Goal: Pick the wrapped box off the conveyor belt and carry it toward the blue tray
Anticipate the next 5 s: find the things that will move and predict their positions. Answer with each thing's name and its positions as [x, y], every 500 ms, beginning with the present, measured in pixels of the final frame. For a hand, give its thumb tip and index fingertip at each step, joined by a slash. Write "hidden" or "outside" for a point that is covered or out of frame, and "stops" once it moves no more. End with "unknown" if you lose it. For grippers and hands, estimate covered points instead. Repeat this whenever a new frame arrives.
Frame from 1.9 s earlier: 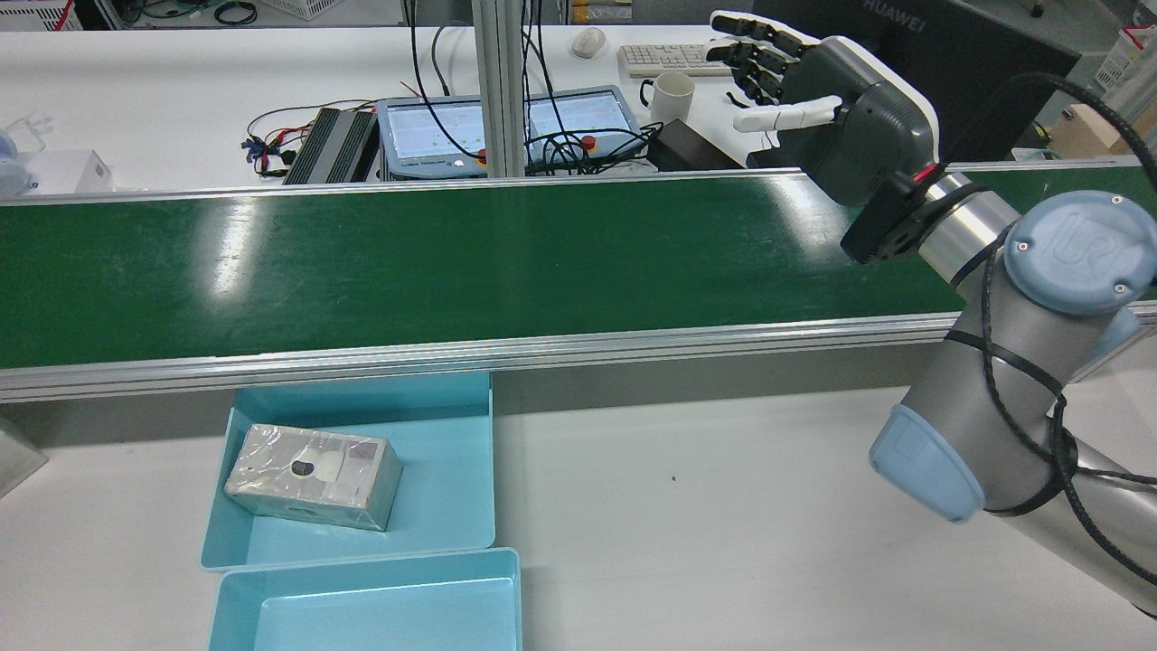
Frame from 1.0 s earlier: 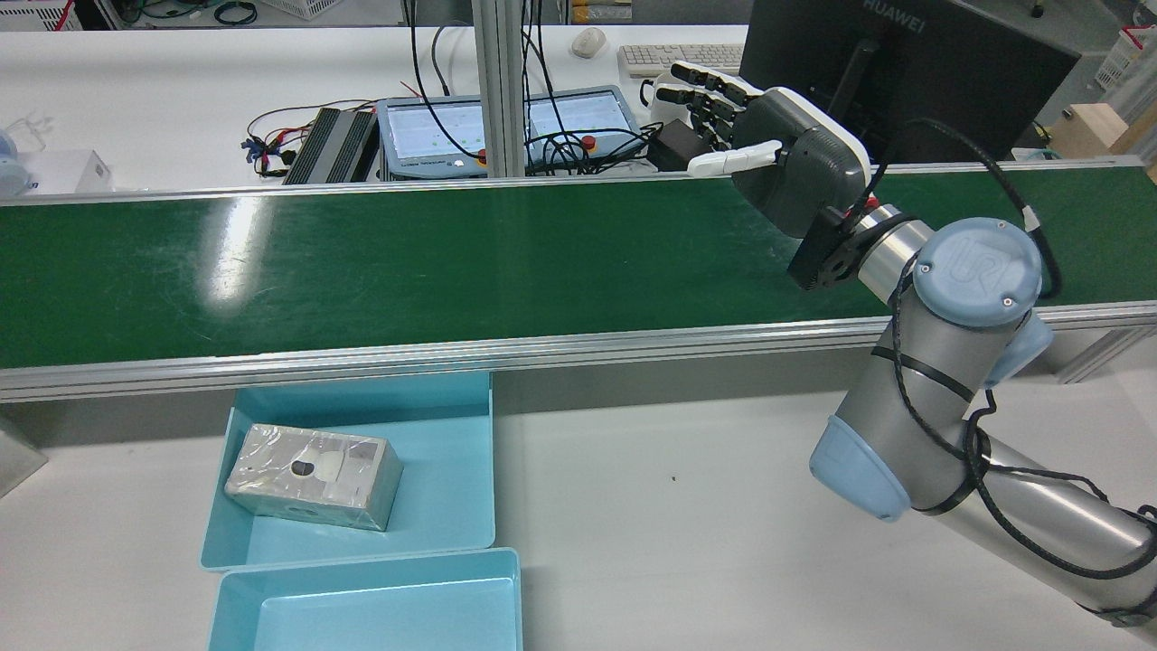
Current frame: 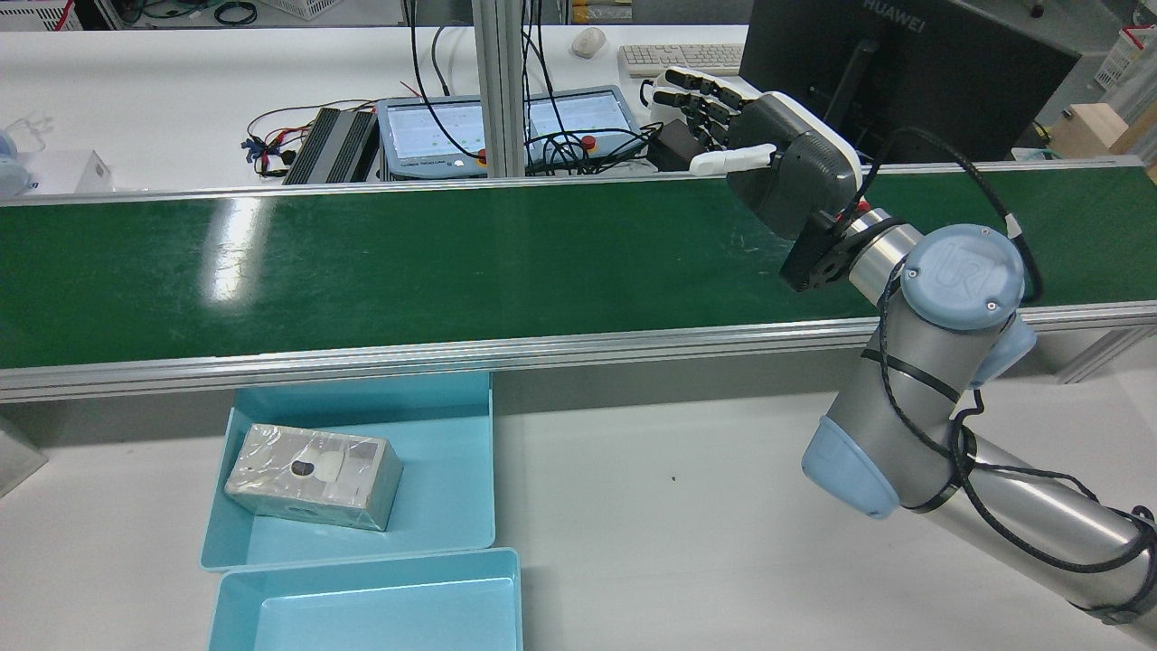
plastic-wrapped white box: hidden hidden hidden [3, 265] [11, 250] [21, 236] [41, 233] [74, 230] [114, 227] [152, 225] [186, 224]
five-fingered robot hand: [692, 165]/[667, 74] [691, 163]/[667, 73] [689, 166]/[669, 75] [688, 172]/[667, 82] [686, 175]/[664, 84] [683, 178]/[661, 87] [681, 183]/[660, 91] [686, 187]/[663, 93] [683, 189]/[661, 96] stops

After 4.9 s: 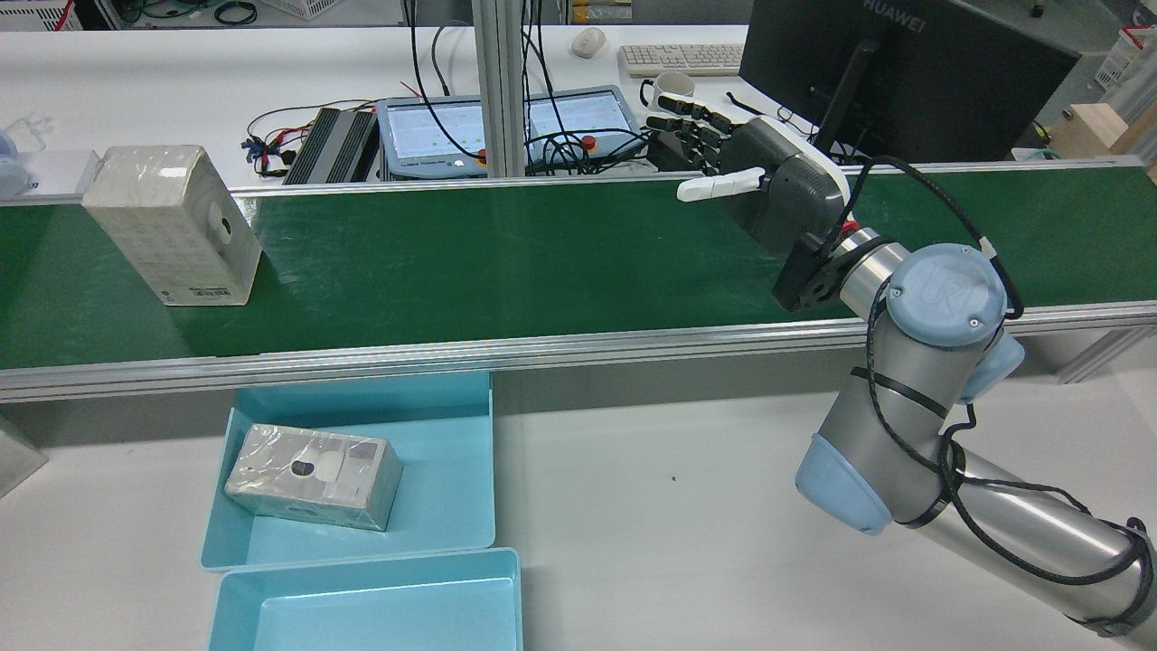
plastic-wrapped white box: [175, 224] [214, 223] [251, 222] [287, 220] [326, 218] [352, 217] [388, 215] [419, 214] [458, 212] [499, 210] [540, 210]
five-fingered robot hand: [678, 192]/[658, 99] [673, 203]/[657, 104] [672, 211]/[656, 107] [674, 213]/[657, 107] [673, 212]/[658, 106] [673, 212]/[658, 107] [671, 212]/[658, 108] [671, 213]/[656, 110] [663, 221]/[647, 120] [655, 230]/[636, 131] [630, 236]/[623, 134]

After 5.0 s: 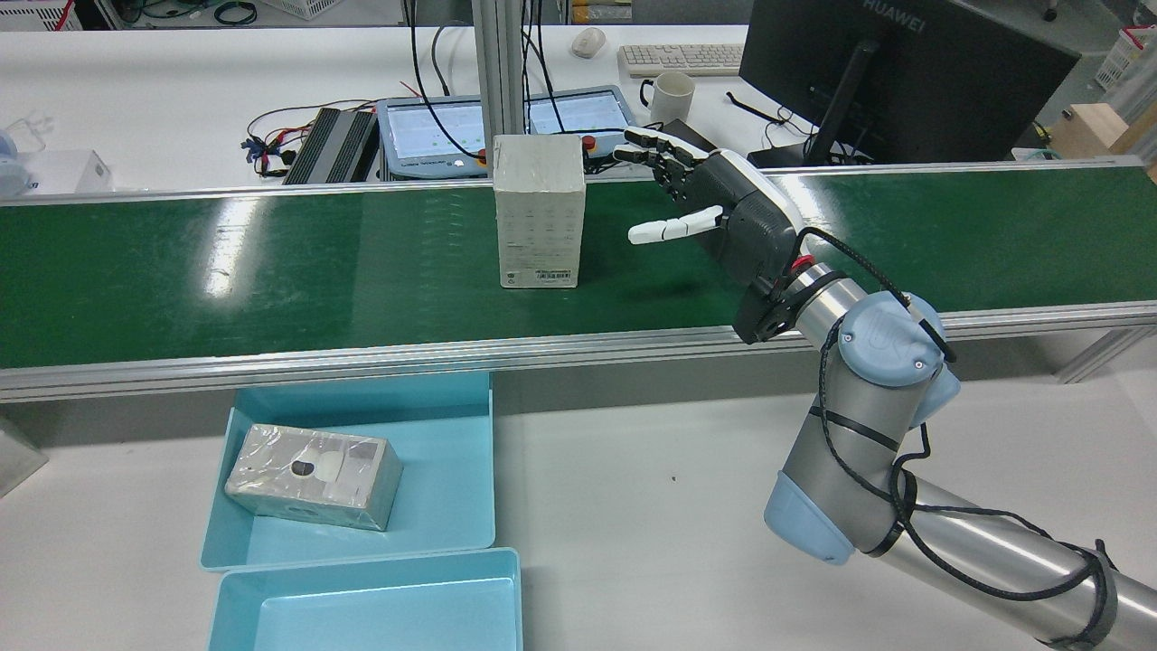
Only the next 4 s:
plastic-wrapped white box: [539, 210] [561, 208] [577, 201] [578, 202] [529, 236] [478, 312] [451, 355] [426, 409] [401, 488]
five-fingered robot hand: [631, 235]/[624, 134] [621, 243]/[615, 134] [578, 236]/[592, 142] [567, 242]/[583, 147] [520, 251]/[537, 175] [470, 330]/[483, 246] [445, 392]/[456, 286] [470, 365]/[468, 246] [510, 333]/[486, 199]

